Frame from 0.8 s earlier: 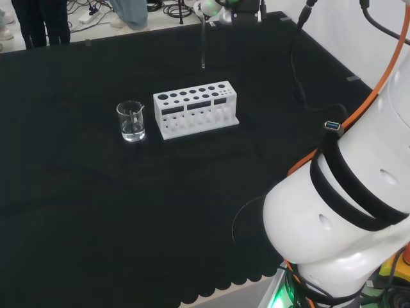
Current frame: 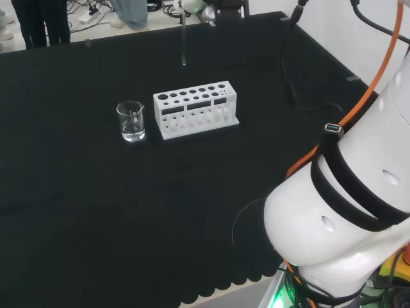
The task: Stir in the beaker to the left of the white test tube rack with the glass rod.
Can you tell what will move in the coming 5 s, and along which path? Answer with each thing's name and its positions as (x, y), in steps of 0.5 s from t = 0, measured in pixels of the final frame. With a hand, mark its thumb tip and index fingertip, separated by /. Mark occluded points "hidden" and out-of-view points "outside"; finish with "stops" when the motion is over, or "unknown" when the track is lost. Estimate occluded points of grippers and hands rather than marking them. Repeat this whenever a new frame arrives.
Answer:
glass stirring rod: (184, 30) (156, 33) (146, 49) (134, 56) (129, 63) (126, 69) (126, 74) (127, 80) (127, 85) (129, 88) (130, 91)
five-fingered robot hand: (181, 8)/(180, 1) (154, 8)/(154, 1) (142, 24)/(142, 15) (130, 32)/(129, 23) (125, 40)/(124, 31) (121, 47)/(121, 38) (122, 53)/(121, 45) (122, 60)/(121, 51) (123, 65)/(122, 57) (125, 69)/(124, 61) (127, 72)/(126, 65)

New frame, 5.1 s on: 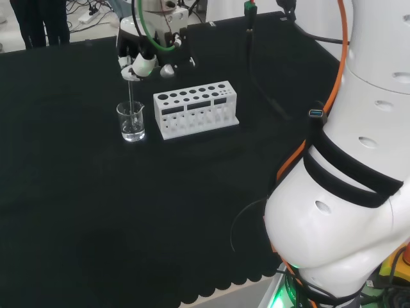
glass stirring rod: (131, 91) (119, 90) (127, 87) (133, 88) (126, 92) (122, 88) (135, 86) (128, 91) (122, 85) (129, 79) (138, 80)
five-fingered robot hand: (127, 73)/(126, 65) (115, 72)/(113, 64) (123, 69)/(122, 61) (130, 69)/(128, 62) (123, 74)/(121, 66) (119, 70)/(117, 62) (131, 68)/(130, 60) (126, 73)/(125, 65) (119, 67)/(117, 59) (127, 60)/(125, 53) (136, 62)/(135, 54)

